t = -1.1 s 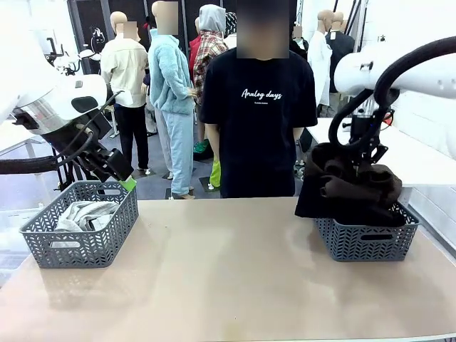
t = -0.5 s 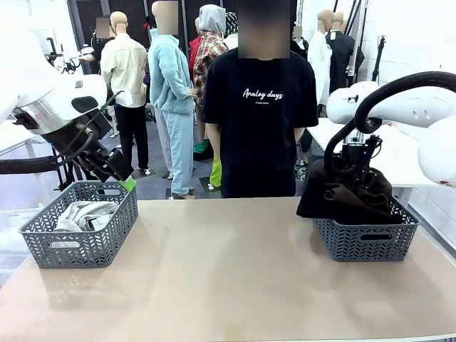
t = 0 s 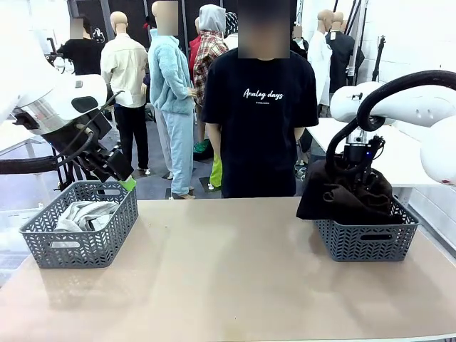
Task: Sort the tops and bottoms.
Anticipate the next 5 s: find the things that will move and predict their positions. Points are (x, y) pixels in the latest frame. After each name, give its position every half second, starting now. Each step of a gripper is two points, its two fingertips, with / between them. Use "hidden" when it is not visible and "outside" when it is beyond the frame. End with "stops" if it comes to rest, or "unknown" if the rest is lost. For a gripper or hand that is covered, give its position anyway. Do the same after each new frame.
robot's right gripper: (357, 204)/(353, 204) (363, 191)/(351, 190) (372, 175)/(346, 173) (376, 169)/(348, 166) (380, 166)/(352, 162) stops

